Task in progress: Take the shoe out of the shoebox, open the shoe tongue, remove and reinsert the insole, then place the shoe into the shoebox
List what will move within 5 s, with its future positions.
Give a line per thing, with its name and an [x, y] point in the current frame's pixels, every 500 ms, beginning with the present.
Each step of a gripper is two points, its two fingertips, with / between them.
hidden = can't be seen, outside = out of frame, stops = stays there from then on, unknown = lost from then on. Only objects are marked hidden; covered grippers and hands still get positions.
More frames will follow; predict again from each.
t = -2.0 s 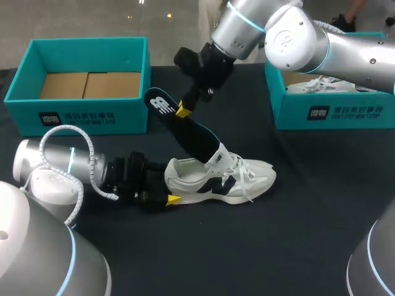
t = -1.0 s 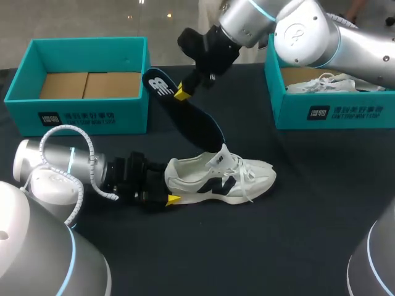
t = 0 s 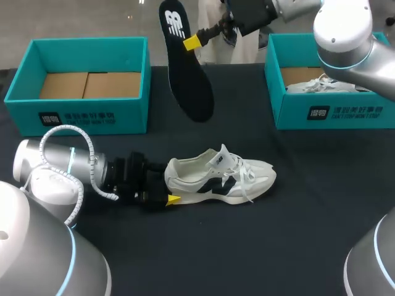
black and blue insole: [186, 63] [186, 62] [196, 60] [215, 45] [214, 38] stops
left gripper: [181, 198]/[180, 168] [181, 198]/[180, 168] [181, 198]/[180, 168] [181, 198]/[180, 168] [181, 198]/[180, 168] [181, 198]/[179, 168] [177, 199]/[175, 169] [165, 198]/[165, 168] [152, 195]/[157, 165] [146, 190]/[154, 161] [153, 185]/[160, 156]
right gripper: [185, 46]/[185, 44] [186, 43]/[185, 41] [198, 36]/[199, 35] [217, 17]/[217, 17] [215, 9]/[216, 10] stops

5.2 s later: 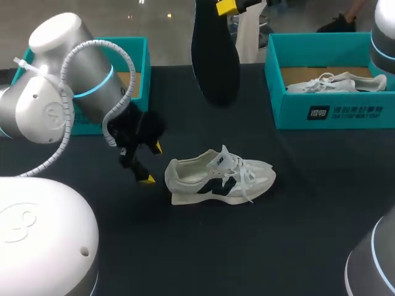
white sneaker with black logo: [220, 178] [220, 178] [220, 178] [220, 178] [220, 178] [220, 179] [218, 181] [217, 176] [209, 178] [206, 184] [208, 194]
black and blue insole: [215, 38] [220, 33] [226, 28] [228, 26] [228, 26] [228, 26] [228, 25] [228, 25] [228, 23] [234, 14] [239, 8]
left gripper: [156, 183]/[162, 154] [159, 180]/[165, 151] [162, 177]/[168, 148] [172, 177]/[178, 150] [187, 178]/[193, 155] [196, 176]/[201, 164] [193, 173]/[197, 168] [198, 158]/[202, 151] [199, 154]/[204, 148] [202, 157]/[209, 154] [208, 163]/[215, 163]

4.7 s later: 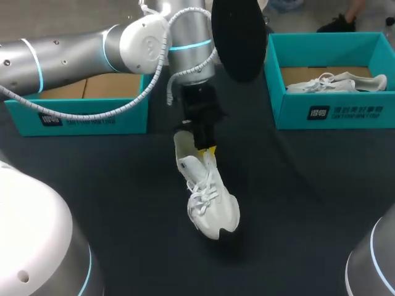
white sneaker with black logo: [207, 186] [209, 198] [212, 205] [216, 203] stops
left gripper: [205, 158]/[212, 156] [210, 167]/[218, 168] [216, 174]/[225, 174] [216, 166]/[238, 158] [200, 156]/[226, 135] [197, 144]/[216, 111] [203, 137]/[212, 100] [209, 135]/[211, 98] [215, 131]/[211, 94] [217, 120]/[214, 83] [213, 115]/[210, 79]

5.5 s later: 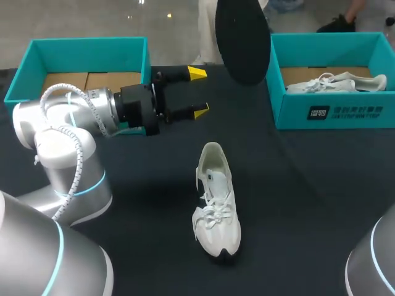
black and blue insole: [241, 13] [236, 34] [228, 74] [235, 85] [226, 90] [215, 89] [215, 92] [214, 98] [213, 105] [213, 108] [213, 110]
left gripper: [209, 109]/[207, 75] [200, 98]/[200, 67] [204, 96]/[205, 65] [207, 100]/[208, 70] [210, 103]/[212, 75] [212, 98]/[216, 81] [214, 95]/[215, 90] [213, 101]/[214, 96] [213, 108]/[213, 103] [213, 111]/[213, 107] [213, 113]/[214, 108]
right gripper: outside [239, 3]/[243, 8] [232, 47]/[236, 52] [240, 59]/[243, 65] [230, 65]/[233, 71] [217, 63]/[221, 69] [220, 56]/[229, 65] [224, 39]/[247, 55] [224, 28]/[257, 39] [221, 25]/[259, 29] [218, 25]/[260, 24]

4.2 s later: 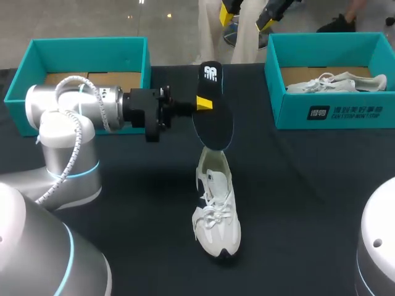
black and blue insole: [212, 107] [213, 109] [212, 110] [210, 111] [208, 112] [205, 110] [201, 108] [199, 106] [198, 105] [197, 104] [197, 101]
left gripper: [212, 110]/[213, 105] [213, 112]/[213, 107] [211, 114]/[213, 109] [207, 116]/[210, 109] [202, 118]/[207, 109] [202, 116]/[204, 108] [201, 114]/[201, 108] [200, 111]/[199, 107] [198, 107]/[197, 103] [196, 102]/[195, 100] [196, 96]/[195, 96]
right gripper: [223, 25]/[259, 31] [220, 25]/[260, 27] [218, 25]/[260, 24] stops

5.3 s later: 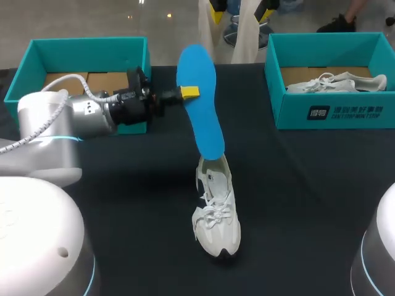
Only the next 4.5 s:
black and blue insole: [201, 101] [204, 101] [204, 100] [205, 100] [206, 96] [194, 87] [191, 86] [189, 87] [186, 90] [183, 92]
left gripper: [199, 91]/[198, 94] [202, 91]/[201, 94] [204, 88]/[202, 92] [204, 88]/[203, 92] [205, 84]/[204, 88] [194, 81]/[193, 82] [191, 87]/[190, 85] [189, 92]/[189, 88] [186, 97]/[186, 92] [183, 101]/[183, 95]

